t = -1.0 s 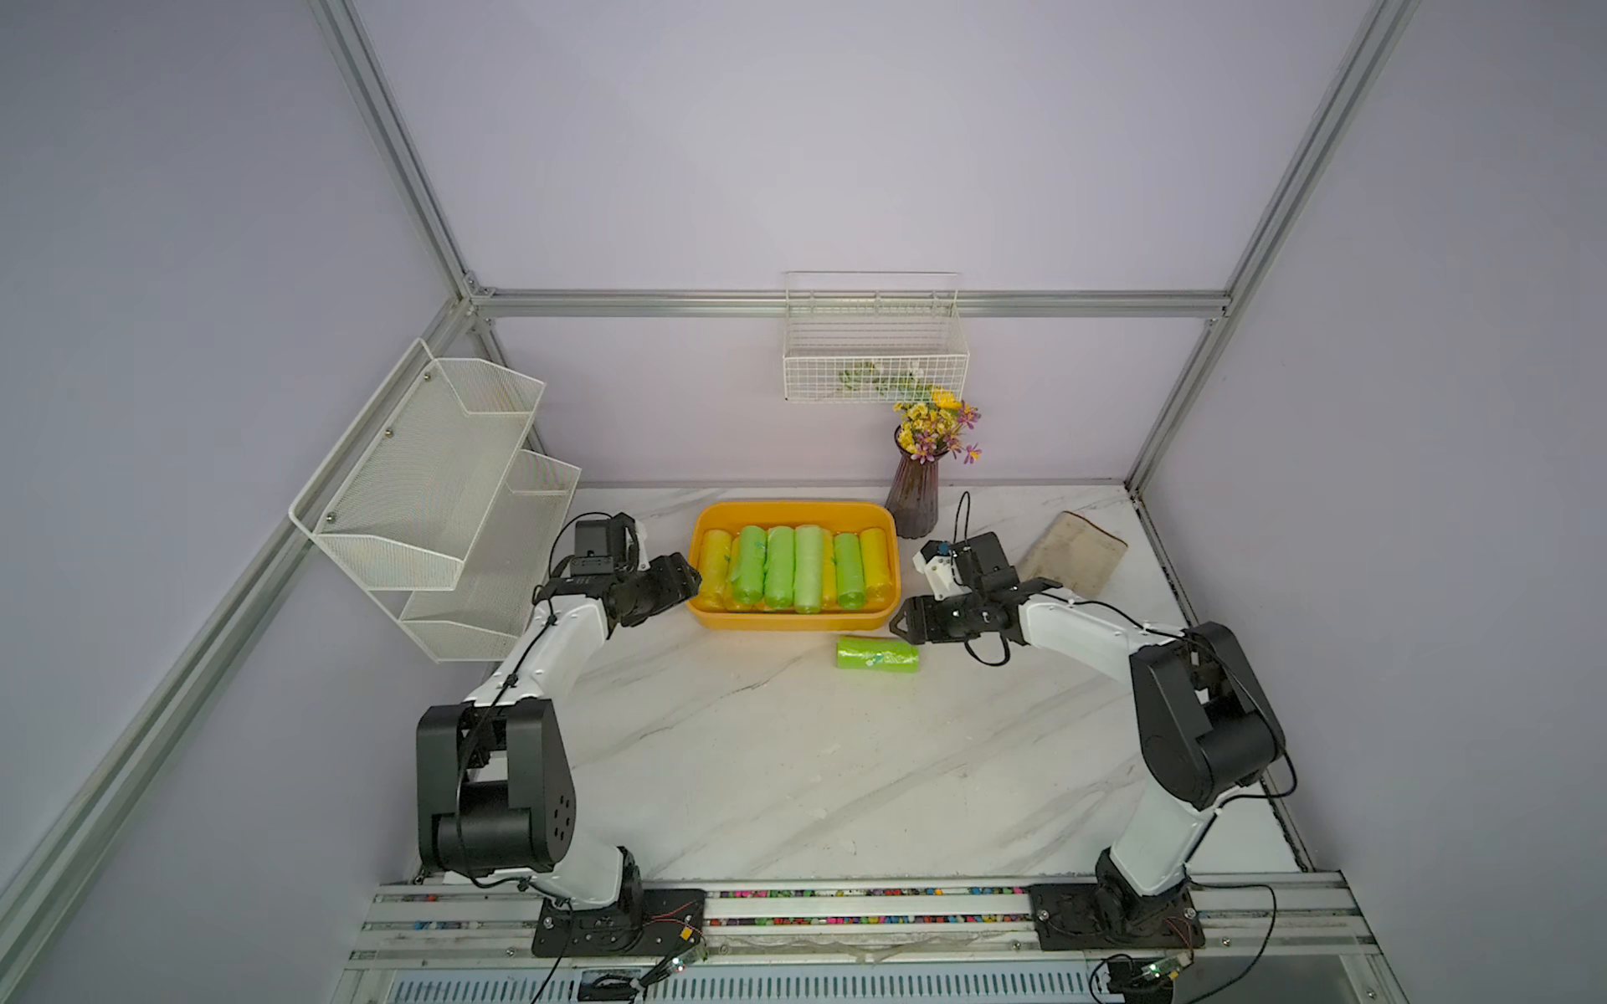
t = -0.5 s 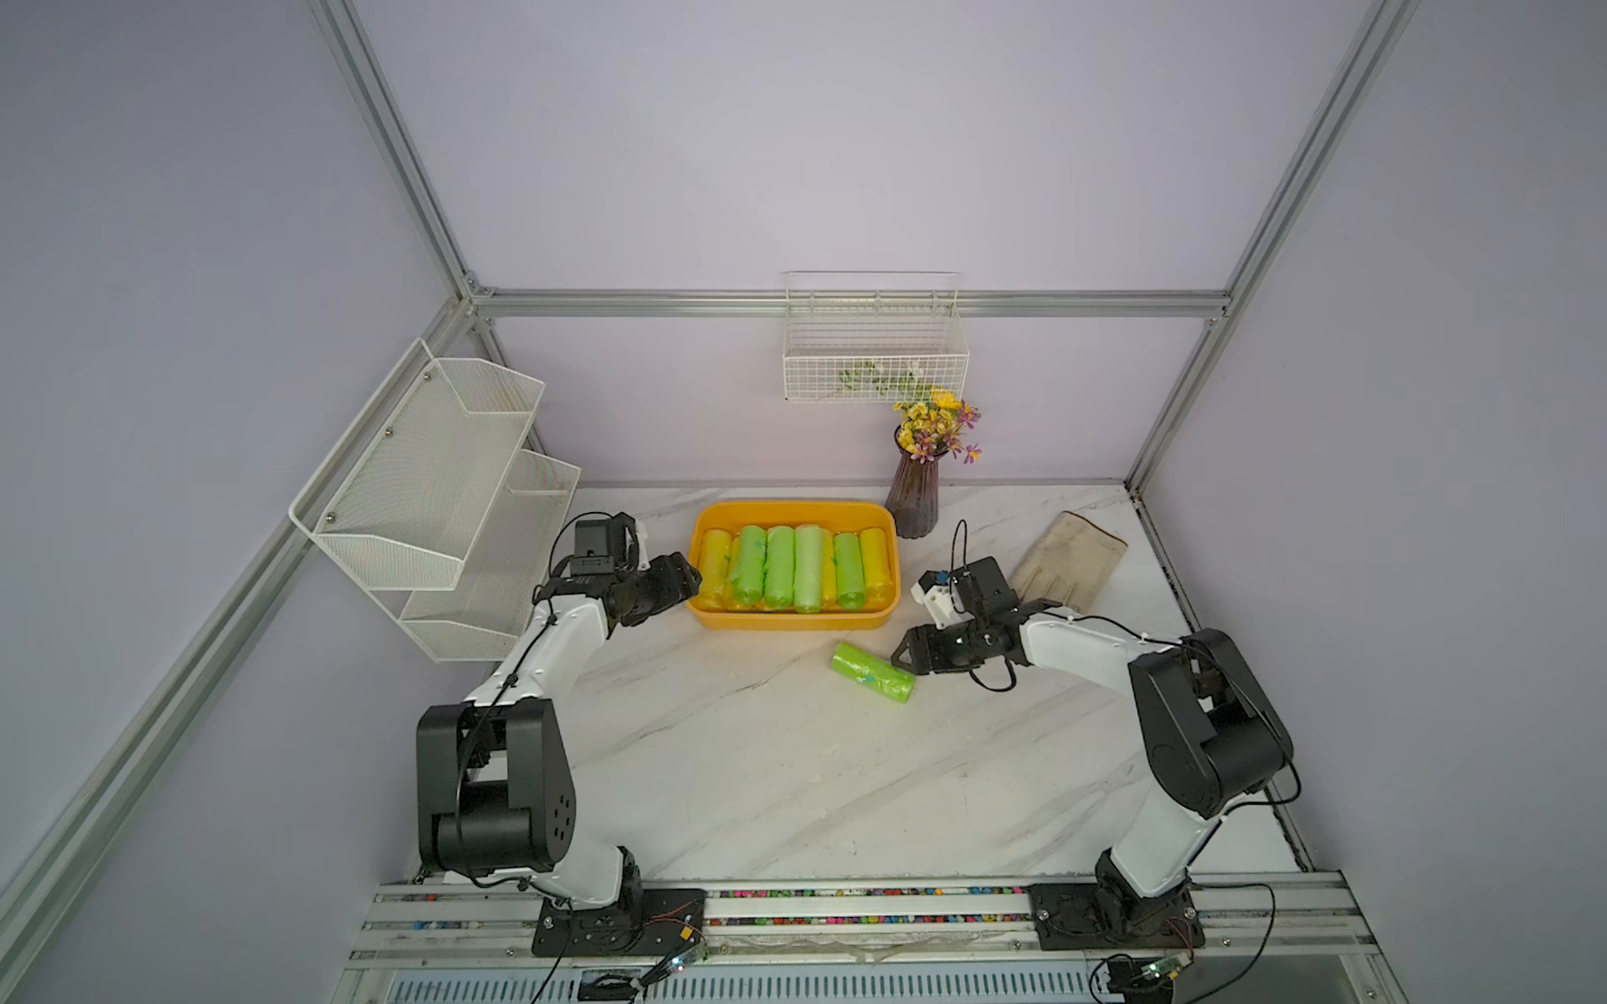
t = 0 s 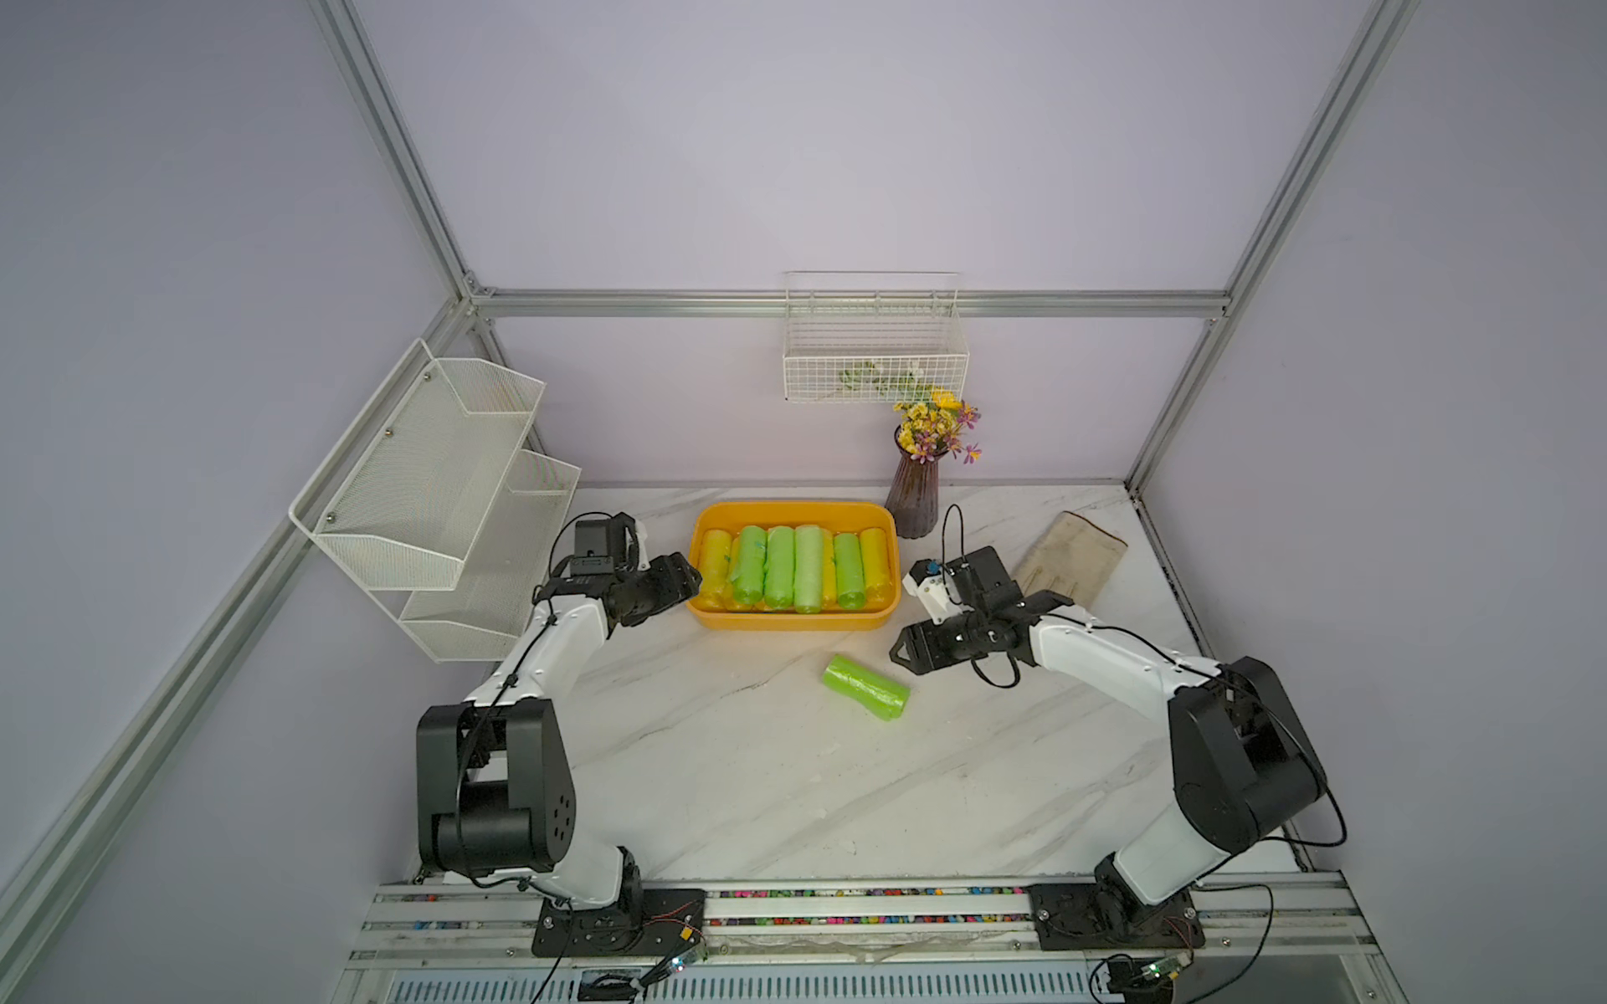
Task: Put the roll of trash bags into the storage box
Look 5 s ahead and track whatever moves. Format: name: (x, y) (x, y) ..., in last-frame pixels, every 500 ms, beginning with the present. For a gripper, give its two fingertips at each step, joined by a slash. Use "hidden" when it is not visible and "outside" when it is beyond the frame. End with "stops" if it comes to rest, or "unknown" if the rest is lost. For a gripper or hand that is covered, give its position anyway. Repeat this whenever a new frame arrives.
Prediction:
green trash bag roll: (864, 685) (864, 685) (864, 686) (864, 683) (866, 668) (862, 579) (859, 556) (849, 563) stops
robot's right gripper: (891, 657)/(920, 649) (860, 683)/(887, 656) (852, 698)/(877, 665) (858, 708)/(878, 680) (860, 689)/(876, 668) (849, 600)/(869, 585) (845, 564)/(861, 567) (834, 568)/(848, 576) (834, 567)/(848, 575) (831, 568)/(851, 578) (836, 562)/(861, 569)

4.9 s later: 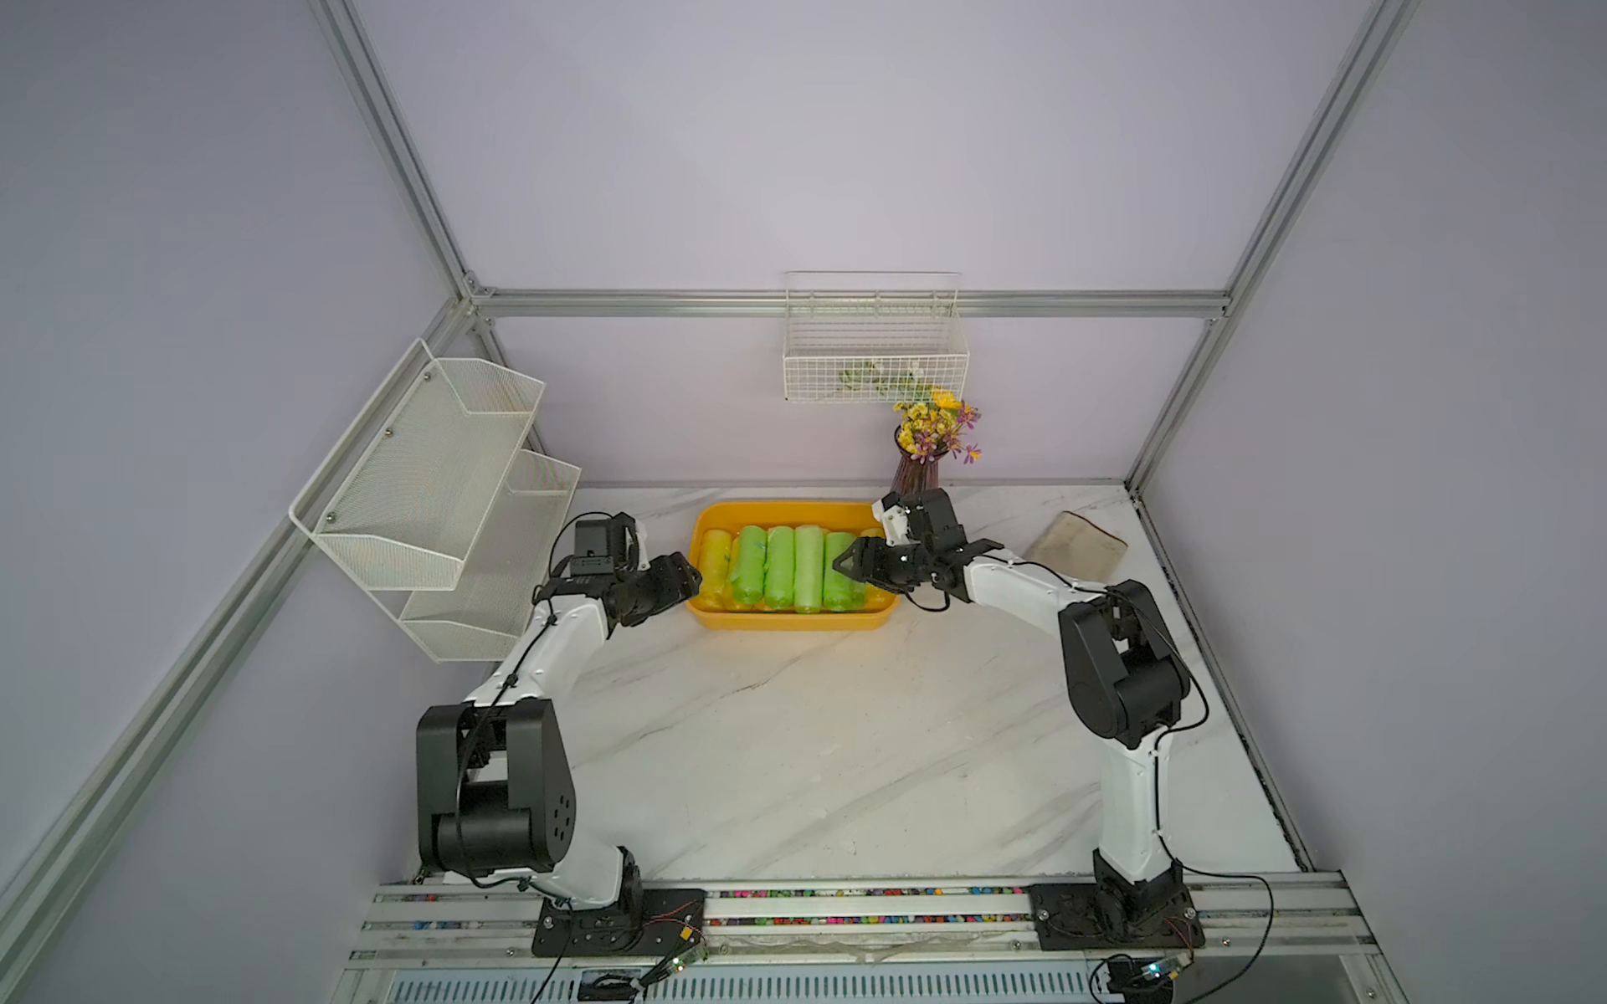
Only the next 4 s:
robot's left gripper: (663, 596)/(700, 577) (648, 592)/(686, 573) (596, 603)/(644, 582) (573, 636)/(635, 611) (580, 638)/(642, 617) (588, 629)/(649, 614) (603, 623)/(664, 615) stops
robot's right gripper: (834, 564)/(858, 573) (857, 537)/(885, 540) (979, 556)/(1016, 556) (1017, 602)/(1059, 605) (1029, 615)/(1091, 622) (1036, 607)/(1097, 619) stops

